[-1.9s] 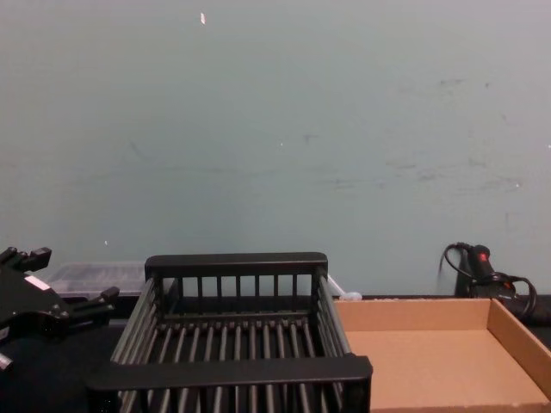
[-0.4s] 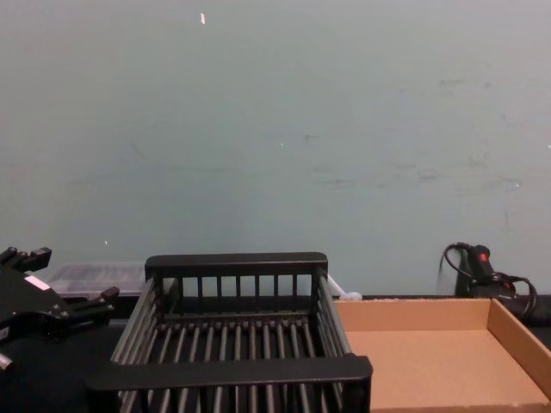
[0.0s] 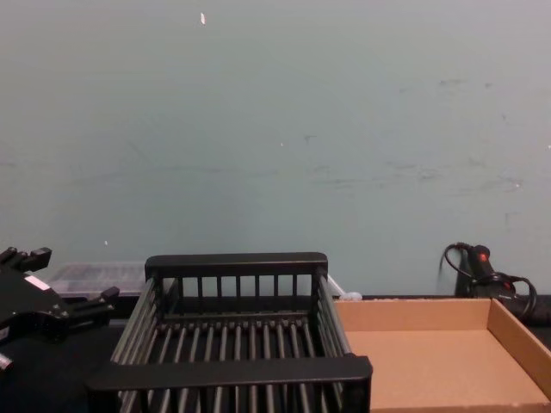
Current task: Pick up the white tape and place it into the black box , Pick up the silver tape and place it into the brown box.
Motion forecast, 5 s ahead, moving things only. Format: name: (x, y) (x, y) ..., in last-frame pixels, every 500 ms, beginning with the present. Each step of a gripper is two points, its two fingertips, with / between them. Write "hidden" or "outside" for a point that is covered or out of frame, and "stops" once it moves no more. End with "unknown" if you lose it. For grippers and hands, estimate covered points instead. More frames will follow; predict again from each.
silver tape roll: hidden hidden hidden (549, 382) (534, 354) (520, 352) (517, 377) (521, 389) stops
right gripper: outside outside outside outside outside (529, 322)/(531, 316) (524, 321)/(519, 313) (513, 324)/(546, 311) (502, 328)/(546, 312) (500, 330)/(545, 314) (497, 339)/(542, 320)

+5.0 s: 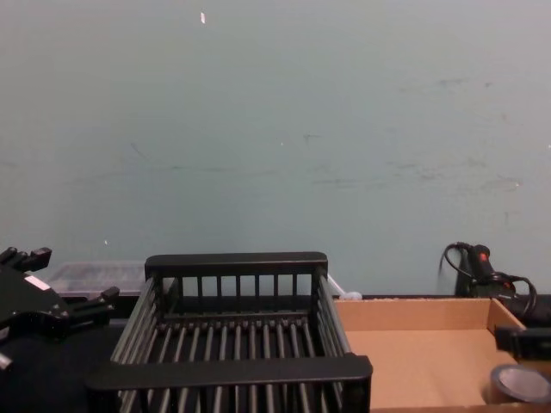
right gripper: (497, 339)/(542, 320) (467, 399)/(521, 361) (479, 400)/(519, 389) outside outside outside outside outside outside outside outside

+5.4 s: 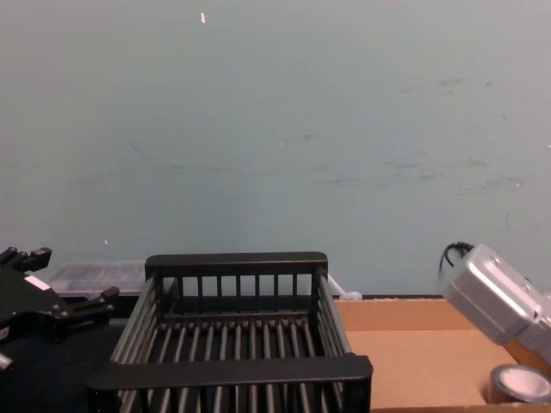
white tape roll: hidden hidden hidden hidden hidden hidden (482, 388) (441, 341) (387, 314) (336, 304) (300, 307)
right gripper: outside outside outside outside outside outside (493, 360)/(501, 353) (449, 317)/(455, 310) (397, 290)/(404, 284) (347, 280)/(354, 274) (311, 279)/(318, 272)

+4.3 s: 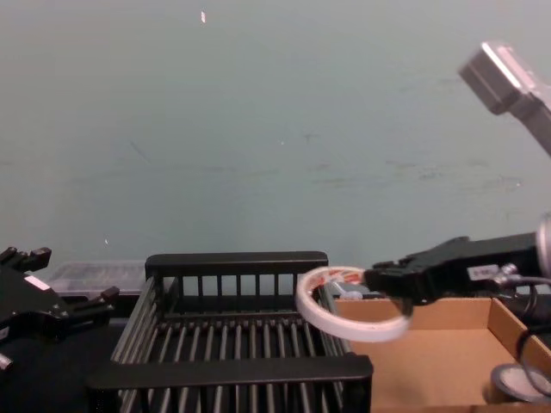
white tape roll: (353, 305) (310, 302) (294, 324) (286, 351) (282, 368) (281, 377) (281, 385) stops
right gripper: (364, 281)/(371, 274) (321, 278)/(327, 272) (306, 281)/(314, 273) (298, 284)/(309, 275) (299, 283)/(321, 267) (308, 278)/(345, 252) (334, 280)/(384, 244) (430, 305)/(488, 265) (493, 319)/(549, 286) (494, 318)/(549, 290) (493, 319)/(549, 291)

